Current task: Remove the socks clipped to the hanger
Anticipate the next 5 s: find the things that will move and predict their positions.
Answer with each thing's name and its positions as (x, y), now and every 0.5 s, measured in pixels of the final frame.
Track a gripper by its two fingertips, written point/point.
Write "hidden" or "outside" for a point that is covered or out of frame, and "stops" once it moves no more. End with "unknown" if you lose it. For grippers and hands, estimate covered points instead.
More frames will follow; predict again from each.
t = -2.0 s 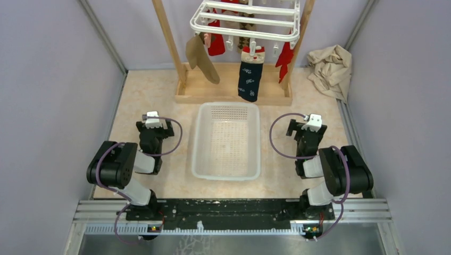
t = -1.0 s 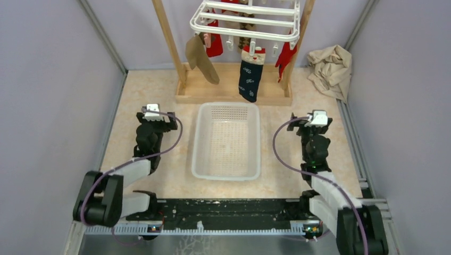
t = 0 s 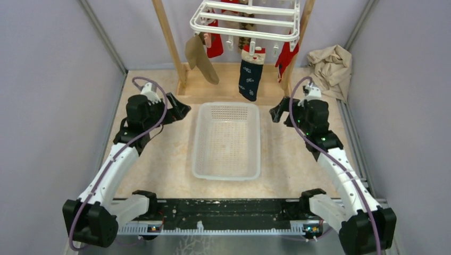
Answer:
white plastic basket: (226, 141) (226, 141) (226, 141) (226, 141) (226, 140) (226, 140) (232, 142) (242, 137) stops
robot's left gripper: (175, 111)/(190, 107) (186, 129)/(196, 126) (181, 135)/(192, 128) (183, 140)/(195, 136) (181, 148)/(194, 144) (183, 147)/(196, 142) (184, 146)/(197, 141) (186, 140)/(199, 133) (179, 101)/(194, 94) (169, 100)/(184, 93) (168, 88)/(176, 86)
robot's right gripper: (270, 110)/(289, 113) (251, 126)/(268, 127) (253, 129)/(271, 130) (249, 129)/(266, 130) (243, 118)/(256, 118) (248, 125)/(253, 126) (263, 137)/(265, 137) (268, 147)/(270, 151) (273, 120)/(287, 134) (288, 99)/(302, 108) (285, 88)/(298, 95)

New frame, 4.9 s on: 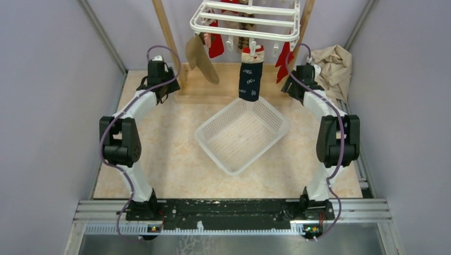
white plastic basket: (242, 135) (242, 135) (242, 135) (242, 135) (242, 135) (242, 136) (242, 144) (242, 151) stops
navy Santa sock: (251, 73) (250, 73) (251, 73) (257, 75) (261, 73) (262, 78) (262, 90) (262, 100) (263, 100) (262, 97) (259, 95)
wooden stand: (234, 55) (234, 55) (234, 55) (234, 55) (234, 55) (232, 60) (232, 69) (233, 75) stops
white clip hanger: (247, 17) (246, 17) (246, 18) (248, 18) (251, 17) (251, 21) (252, 30) (252, 37) stops
tan sock: (201, 60) (200, 58) (200, 58) (202, 61) (205, 66) (206, 72) (205, 81) (205, 89) stops
red sock with white trim: (215, 40) (216, 39) (214, 39) (213, 39) (211, 40) (208, 43) (207, 50) (208, 56) stops
red sock: (283, 61) (281, 60) (280, 60) (280, 56) (281, 52) (282, 55) (283, 63) (287, 69) (291, 71) stops
brown argyle sock: (245, 27) (245, 27) (245, 26) (240, 27) (236, 28) (237, 29) (238, 37) (239, 44) stops
robot's left gripper: (168, 88)/(177, 84) (169, 91)/(176, 89) (171, 94)/(178, 92) (173, 93)/(177, 92) (174, 94)/(178, 93) (173, 101)/(176, 100) (172, 110)/(176, 109) (171, 118)/(175, 116) (164, 112)/(176, 108) (164, 114)/(182, 109) (166, 116)/(184, 111)
robot's right gripper: (285, 90)/(298, 96) (284, 90)/(297, 95) (283, 94)/(296, 98) (284, 96)/(294, 99) (287, 96)/(294, 98) (288, 97)/(294, 99) (289, 106)/(296, 108) (292, 115)/(298, 118) (290, 118)/(302, 122) (281, 115)/(293, 117) (268, 125)/(279, 125)

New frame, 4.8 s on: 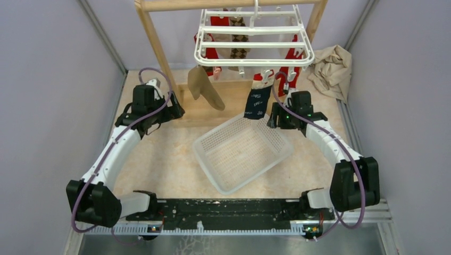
white plastic basket: (242, 151) (237, 145) (232, 140) (235, 143) (234, 150) (233, 155) (233, 159) stops
robot's left gripper: (166, 116)/(184, 111) (168, 120)/(185, 115) (170, 120)/(187, 115) (170, 121)/(188, 117) (174, 128)/(190, 124) (177, 130)/(194, 126) (174, 131)/(190, 127) (175, 131)/(190, 129) (174, 137)/(190, 137) (173, 142)/(189, 141) (178, 145)/(192, 143)
robot's right gripper: (268, 124)/(279, 124) (267, 128)/(275, 128) (269, 134)/(271, 134) (274, 142)/(276, 142) (272, 147)/(274, 148) (269, 153)/(271, 153) (264, 145)/(283, 148) (264, 141)/(283, 143) (259, 147)/(277, 151) (251, 147)/(264, 151) (259, 148)/(273, 148)

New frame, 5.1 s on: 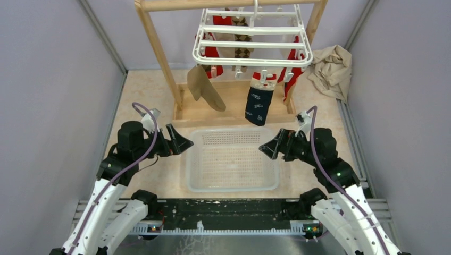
navy Santa sock: (260, 99) (262, 98) (260, 99) (261, 99) (261, 99) (262, 98) (264, 99) (264, 104) (264, 110) stops
brown argyle sock: (242, 43) (241, 44) (242, 44) (241, 44) (241, 44) (241, 44) (241, 43) (240, 41) (238, 38) (233, 38) (235, 37)
robot's left gripper: (178, 144)/(192, 143) (178, 149)/(191, 148) (184, 148)/(196, 148) (194, 144)/(204, 143) (212, 148)/(223, 150) (219, 143)/(229, 147) (226, 137)/(237, 143) (229, 133)/(243, 140) (239, 131)/(252, 139) (246, 126)/(259, 136) (255, 128)/(255, 128)
robot's right gripper: (260, 147)/(275, 147) (260, 149)/(276, 149) (262, 137)/(276, 136) (261, 111)/(277, 110) (257, 102)/(274, 99) (256, 105)/(263, 104) (259, 107)/(260, 107) (258, 113)/(258, 113) (257, 120)/(257, 120) (253, 119)/(253, 119) (252, 121)/(252, 121)

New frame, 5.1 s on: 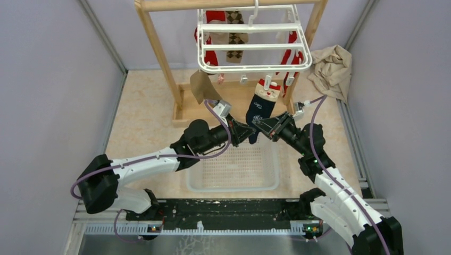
navy Santa sock: (261, 108) (251, 100) (249, 106) (248, 107) (250, 109) (250, 110) stops
tan sock: (206, 92) (199, 85) (193, 80) (192, 77) (198, 84) (198, 85) (195, 82) (193, 80) (194, 81) (196, 84) (197, 86)
red sock with white trim: (207, 51) (211, 57) (216, 43) (215, 46) (211, 47) (210, 48) (213, 46) (215, 45) (214, 44) (215, 45) (208, 48)
red sock: (290, 64) (290, 72) (290, 77) (290, 72) (289, 63) (287, 64) (291, 63) (294, 69) (287, 82) (288, 72) (286, 63)
brown argyle sock: (235, 37) (242, 42) (253, 38) (254, 38) (248, 34) (245, 34) (250, 35) (254, 35) (253, 33) (248, 35) (241, 35)
robot's left gripper: (255, 128)/(255, 128) (245, 117)/(245, 118) (247, 123)/(247, 123) (248, 124)/(248, 124) (249, 125)/(249, 125) (244, 124)/(244, 124) (243, 125)/(243, 125) stops
robot's right gripper: (252, 121)/(253, 121) (252, 120)/(255, 123) (266, 113)/(274, 110) (264, 101)/(274, 96) (237, 105)/(248, 97) (252, 99)/(267, 93) (244, 93)/(260, 87) (236, 88)/(253, 83) (234, 85)/(251, 81) (240, 77)/(258, 74) (240, 75)/(256, 72)

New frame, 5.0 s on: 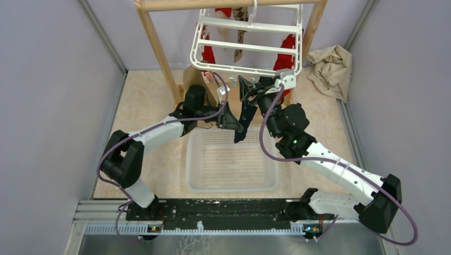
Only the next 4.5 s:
navy Santa sock: (247, 112) (247, 112) (249, 116) (245, 130) (237, 135) (230, 145) (224, 161) (220, 169) (218, 170) (215, 171)
red sock with white trim: (208, 49) (213, 46) (213, 46) (210, 48) (213, 48) (208, 67) (206, 64) (206, 63) (209, 59) (213, 55)
red sock: (285, 63) (288, 63) (289, 63) (289, 61) (291, 62) (292, 73) (290, 78) stops
brown argyle sock: (240, 35) (248, 35) (246, 35) (246, 35) (245, 38) (246, 58) (245, 52) (244, 52) (245, 54) (246, 56)
robot's left gripper: (243, 128)/(243, 128) (243, 129)/(243, 129) (243, 129)/(243, 129) (243, 130)/(243, 130) (236, 136)/(236, 136) (227, 149)/(227, 149) (221, 166)/(221, 166) (218, 169)/(222, 169) (215, 162)/(225, 164) (208, 157)/(219, 158)
robot's right gripper: (240, 75)/(256, 72) (242, 74)/(253, 72) (246, 72)/(252, 71) (247, 71)/(251, 70) (243, 80)/(256, 78) (245, 106)/(262, 104) (250, 128)/(265, 126) (250, 138)/(265, 135) (251, 142)/(267, 139) (243, 141)/(259, 137)

